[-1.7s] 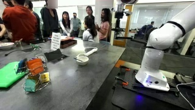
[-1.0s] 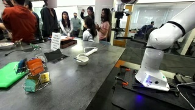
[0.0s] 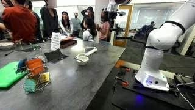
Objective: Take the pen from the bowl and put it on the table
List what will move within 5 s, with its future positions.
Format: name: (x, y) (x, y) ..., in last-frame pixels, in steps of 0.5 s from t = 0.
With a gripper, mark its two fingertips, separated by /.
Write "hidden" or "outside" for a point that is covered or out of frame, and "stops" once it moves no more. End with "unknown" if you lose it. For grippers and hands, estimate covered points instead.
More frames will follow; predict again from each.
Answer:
gripper: (110, 30)/(110, 32) (98, 34)/(99, 36) (90, 41)/(91, 44) (84, 48)/(85, 50) (82, 51)/(83, 54) (82, 51)/(83, 54) (80, 54)/(81, 57) (78, 56)/(79, 58) stops

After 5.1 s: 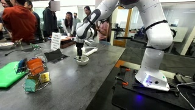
blue pen: (79, 60) (79, 60) (79, 60) (79, 60) (79, 60) (78, 59) (78, 58) (83, 57) (89, 59) (92, 63) (93, 64)
gripper: (78, 56)/(80, 59) (79, 56)/(81, 60) (80, 56)/(81, 59) (81, 57)/(82, 60) (81, 60)/(82, 62) (81, 62)/(81, 62) (79, 60)/(79, 60) (85, 57)/(85, 57) (93, 61)/(94, 61) (94, 62)/(95, 62) (92, 62)/(96, 63)

